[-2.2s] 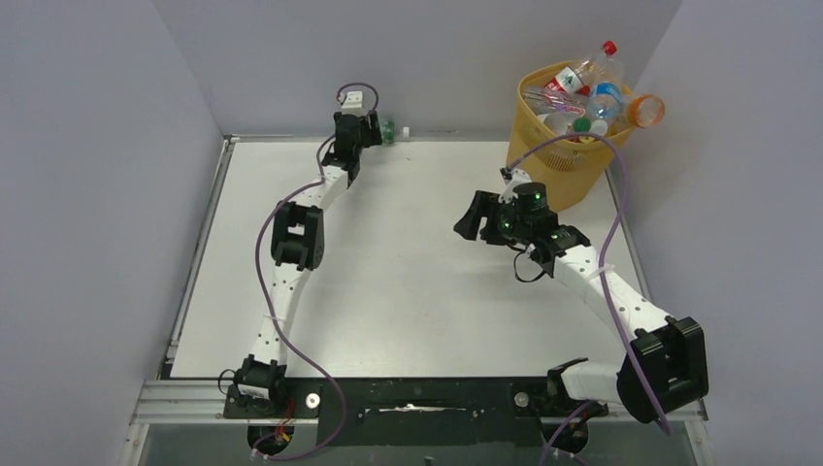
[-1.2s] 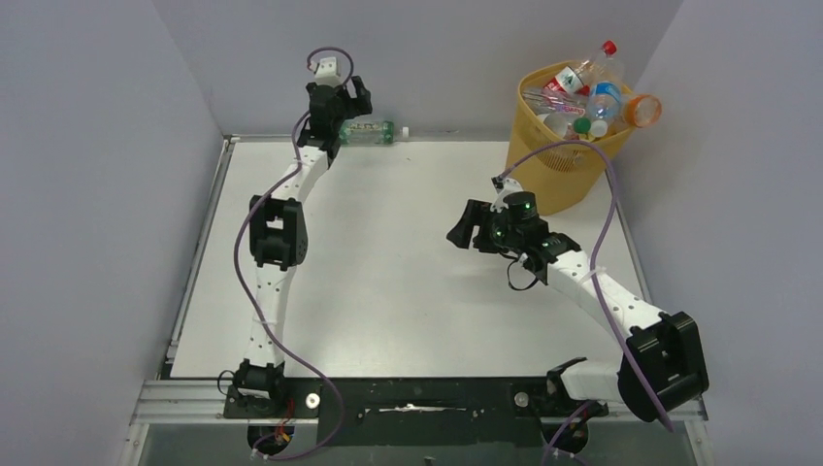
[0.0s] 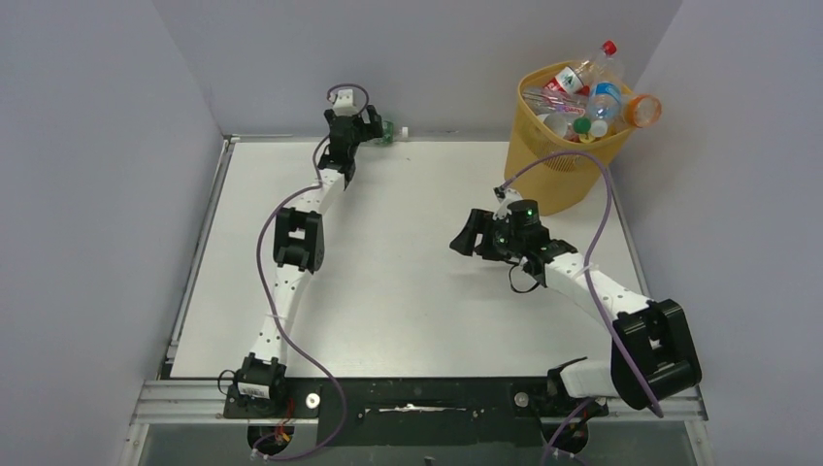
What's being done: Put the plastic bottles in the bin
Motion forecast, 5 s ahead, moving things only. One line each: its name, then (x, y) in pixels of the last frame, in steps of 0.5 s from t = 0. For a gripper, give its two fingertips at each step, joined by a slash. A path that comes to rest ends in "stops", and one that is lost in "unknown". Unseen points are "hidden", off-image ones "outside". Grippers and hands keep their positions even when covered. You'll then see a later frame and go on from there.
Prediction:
green-labelled plastic bottle: (370, 133) (365, 154) (360, 193) (359, 226) (356, 259) (354, 291) (350, 288) (351, 283) (360, 276) (381, 264) (394, 258)
robot's left gripper: (352, 120)/(378, 117) (376, 227)/(398, 225) (363, 173)/(388, 166) (347, 212)/(375, 202) (324, 266)/(347, 252) (341, 301)/(361, 283) (340, 305)/(360, 286) (341, 307)/(363, 288) (356, 295)/(372, 284) (383, 263)/(400, 257) (391, 272)/(408, 266)
robot's right gripper: (453, 246)/(474, 249) (451, 247)/(472, 248) (451, 245)/(473, 246) (419, 273)/(438, 268) (412, 280)/(433, 273) (391, 244)/(412, 239) (383, 296)/(400, 290) (409, 261)/(429, 257) (433, 263)/(454, 260) (442, 271)/(463, 267) (532, 129)/(551, 133)

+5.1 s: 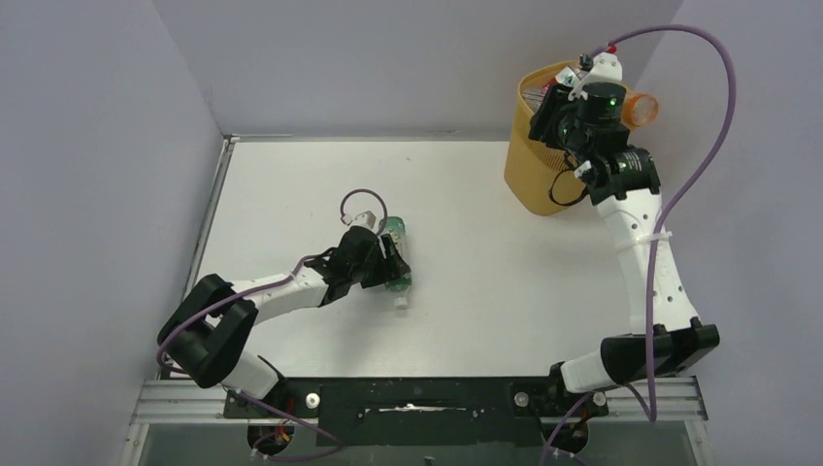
green-labelled plastic bottle: (396, 257) (396, 256) (396, 255) (395, 257) (395, 257) (394, 256) (392, 251) (386, 249) (392, 204) (406, 144) (445, 122)
yellow bin full of bottles: (566, 139) (566, 139) (566, 139) (564, 141) (561, 146) (534, 160) (505, 178) (494, 187) stops
robot's left gripper: (389, 274)/(407, 269) (389, 271)/(406, 266) (389, 272)/(406, 267) (387, 273)/(405, 268) (387, 274)/(404, 269) (387, 273)/(405, 268) (386, 268)/(403, 263) (379, 266)/(397, 261) (379, 244)/(397, 238) (401, 163)/(421, 162) (434, 142)/(454, 145)
robot's right gripper: (533, 120)/(552, 123) (539, 109)/(558, 111) (531, 118)/(549, 117) (531, 121)/(537, 121) (525, 123)/(527, 123) (494, 140)/(495, 140) (463, 171)/(464, 170) (445, 196)/(472, 184) (443, 170)/(481, 156) (463, 146)/(508, 142) (489, 133)/(536, 138)

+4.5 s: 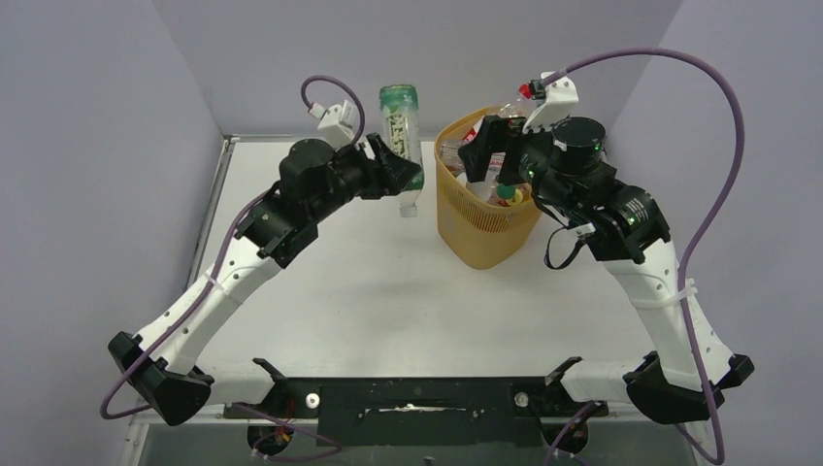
green-labelled plastic bottle: (403, 145) (442, 124) (468, 96) (470, 103) (467, 119) (465, 125) (469, 126) (493, 151) (500, 156) stops
robot's left gripper: (397, 168)/(417, 167) (432, 143)/(452, 147) (453, 114)/(473, 121) (464, 129)/(484, 139) (455, 136)/(475, 146) (452, 142)/(472, 153) (456, 144)/(477, 159) (460, 157)/(484, 178) (455, 157)/(481, 180) (437, 140)/(466, 162) (377, 149)/(411, 167)
robot's right gripper: (461, 148)/(505, 143) (486, 133)/(533, 137) (509, 130)/(556, 137) (518, 133)/(564, 141) (518, 141)/(563, 148) (517, 145)/(562, 151) (516, 147)/(560, 153) (515, 148)/(560, 155) (514, 149)/(558, 155) (522, 157)/(565, 166) (542, 218)/(581, 235)

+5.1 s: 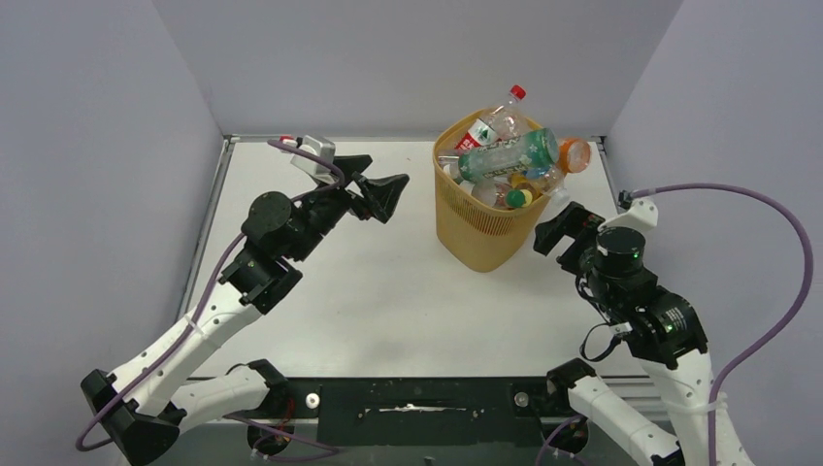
green-labelled plastic bottle: (503, 157) (503, 157) (503, 157) (503, 157) (502, 157) (487, 148) (471, 139) (447, 126) (429, 117) stops
yellow bin full of bottles: (491, 191) (491, 191) (491, 191) (491, 191) (491, 190) (477, 183) (464, 176) (444, 166) (428, 159) stops
robot's left gripper: (371, 157)/(405, 174) (352, 166)/(386, 181) (350, 169)/(384, 183) (347, 174)/(381, 186) (344, 178)/(378, 189) (340, 179)/(374, 189) (331, 179)/(365, 187) (325, 182)/(360, 190) (320, 184)/(355, 191) (318, 202)/(353, 206) (295, 240)/(328, 233)
robot's right gripper: (538, 225)/(577, 243) (530, 250)/(565, 270) (513, 272)/(542, 294) (552, 259)/(569, 288) (554, 235)/(568, 261) (531, 223)/(547, 246) (511, 213)/(530, 234) (483, 201)/(503, 219) (457, 202)/(479, 217) (483, 215)/(508, 229) (539, 228)/(573, 241)

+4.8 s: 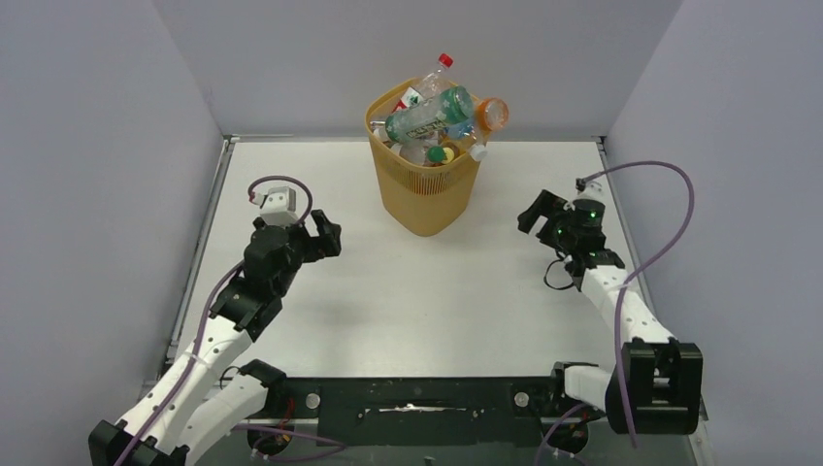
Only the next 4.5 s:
robot's left gripper: (302, 229)/(337, 226) (273, 263)/(305, 254) (265, 253)/(296, 245) (259, 246)/(290, 239) (261, 243)/(293, 239) (254, 244)/(285, 238) (265, 245)/(296, 243) stops
robot's right gripper: (521, 218)/(551, 231) (553, 241)/(589, 254) (559, 237)/(595, 248) stops

